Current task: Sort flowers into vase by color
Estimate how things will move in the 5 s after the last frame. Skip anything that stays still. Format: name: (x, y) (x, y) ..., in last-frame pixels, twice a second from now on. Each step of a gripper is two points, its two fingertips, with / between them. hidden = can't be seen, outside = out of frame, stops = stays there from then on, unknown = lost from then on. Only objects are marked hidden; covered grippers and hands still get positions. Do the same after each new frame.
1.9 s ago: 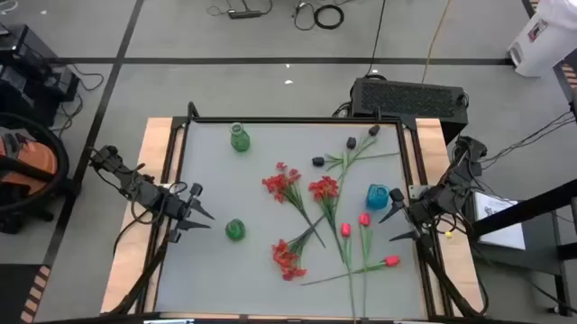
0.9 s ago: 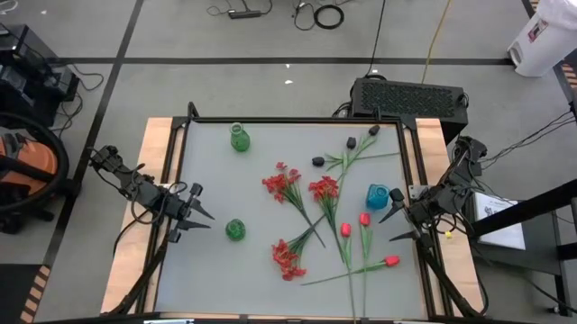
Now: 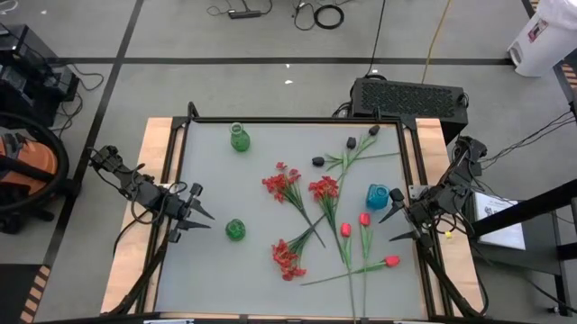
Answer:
robot's left gripper: (213, 220)/(210, 228) (213, 219)/(210, 228) (213, 220)/(210, 228) (213, 219)/(210, 227) (214, 218)/(210, 226) (214, 218)/(210, 226) (211, 213)/(208, 221) (211, 211)/(208, 220) (211, 210)/(208, 218) (212, 205)/(210, 214) (212, 204)/(210, 212)
robot's right gripper: (389, 241)/(380, 224) (389, 241)/(380, 224) (389, 240)/(380, 224) (389, 240)/(380, 224) (395, 239)/(384, 222) (407, 231)/(392, 215) (397, 240)/(383, 225) (384, 243)/(373, 229) (376, 236)/(368, 224) (371, 240)/(364, 228) (363, 240)/(359, 229)

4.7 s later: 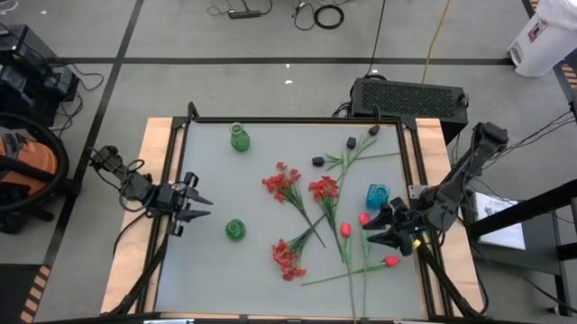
robot's left gripper: (212, 205)/(210, 214) (212, 204)/(210, 212) (212, 204)/(210, 212) (213, 203)/(210, 212) (213, 177)/(214, 184) (209, 168)/(212, 174) stops
robot's right gripper: (367, 240)/(362, 228) (360, 240)/(357, 229) (350, 248)/(347, 233) (341, 258)/(339, 238) (337, 258)/(335, 237) (333, 260)/(332, 239) (333, 251)/(333, 232) (330, 238)/(336, 224) (329, 218)/(338, 207) stops

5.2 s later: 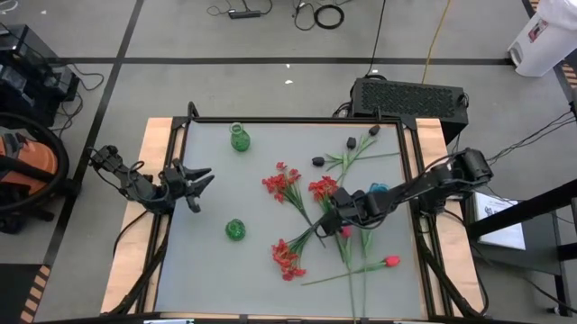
red flower bunch: (327, 205) (327, 205) (327, 205) (325, 206) (316, 206) (301, 195) (282, 186) (269, 186) (262, 197) (260, 203) (260, 205)
robot's left gripper: (211, 170)/(213, 176) (211, 170)/(214, 177) (211, 170)/(214, 177) (211, 170)/(214, 177) (211, 170)/(214, 177) (211, 171)/(214, 178) (214, 178)/(216, 185) (216, 185)/(216, 192) (227, 188)/(228, 202) (244, 196)/(242, 214) (261, 196)/(262, 214)
robot's right gripper: (326, 216)/(337, 207) (321, 214)/(332, 206) (323, 214)/(332, 207) (324, 213)/(328, 210) (319, 210)/(319, 210) (302, 198)/(302, 197) (280, 186)/(281, 185) (264, 188)/(264, 187) (260, 199)/(260, 199) (260, 204)/(260, 204) (260, 205)/(260, 204)

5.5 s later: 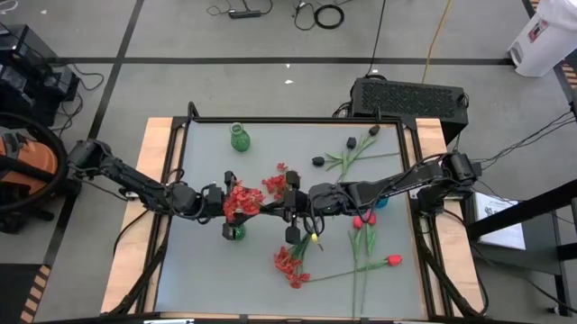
red flower bunch: (260, 206) (259, 205) (259, 204) (256, 197) (243, 176) (224, 150) (214, 126) (215, 110) (223, 99) (228, 96) (231, 100)
robot's left gripper: (262, 194)/(263, 212) (262, 195)/(263, 208) (263, 202)/(263, 203) (262, 202)/(262, 203) (251, 177)/(251, 178) (228, 142)/(229, 142) (216, 120)/(216, 120) (220, 110)/(221, 111) (226, 100)/(227, 101) (230, 99)/(231, 100) (228, 105)/(229, 105)
robot's right gripper: (262, 210)/(262, 209) (262, 209)/(262, 208) (262, 211)/(262, 206) (263, 212)/(264, 201) (267, 204)/(270, 193) (273, 225)/(275, 214) (277, 236)/(278, 225) (277, 236)/(278, 224) (278, 236)/(279, 224) (282, 205)/(287, 195) (287, 191)/(293, 182)

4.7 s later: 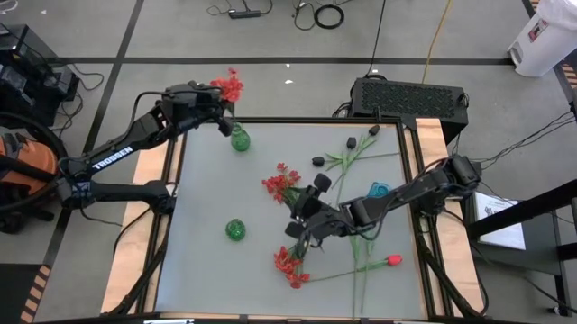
red flower bunch: (230, 96) (232, 103) (238, 113) stops
robot's left gripper: (229, 100)/(230, 100) (230, 106)/(230, 107) (230, 109)/(236, 116) (223, 114)/(229, 121) (211, 122)/(217, 129) (221, 154)/(224, 162) (237, 164)/(239, 173) (247, 175)/(249, 184) (253, 181)/(254, 190) stops
robot's right gripper: (283, 197)/(289, 187) (287, 192)/(293, 183) (288, 194)/(294, 185) (288, 194)/(294, 185) (295, 205)/(300, 196) (298, 216)/(304, 208) (298, 209)/(304, 203) (299, 212)/(305, 205) stops

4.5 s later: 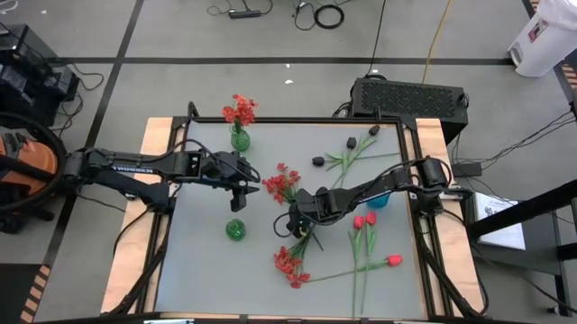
red flower bunch: (290, 197) (290, 197) (290, 197) (290, 197) (287, 199) (285, 202) (289, 187) (291, 179) (296, 181) (274, 197) (263, 204)
red flower bunch: (296, 256) (296, 256) (296, 256) (296, 256) (296, 256) (297, 253) (300, 248) (300, 261) stops
robot's left gripper: (256, 180)/(257, 189) (256, 180)/(257, 189) (256, 180)/(257, 189) (256, 180)/(257, 189) (256, 181)/(257, 190) (257, 180)/(258, 189) (254, 182)/(254, 192) (241, 198)/(238, 209) (254, 203)/(250, 215) (273, 200)/(271, 213) (273, 198)/(270, 212)
robot's right gripper: (297, 215)/(303, 209) (297, 214)/(303, 208) (296, 214)/(302, 208) (296, 213)/(302, 206) (294, 213)/(299, 208) (297, 211)/(297, 210) (303, 198)/(303, 198) (310, 192)/(310, 192) (314, 196)/(314, 196) (297, 208)/(297, 208) (281, 213)/(281, 213)

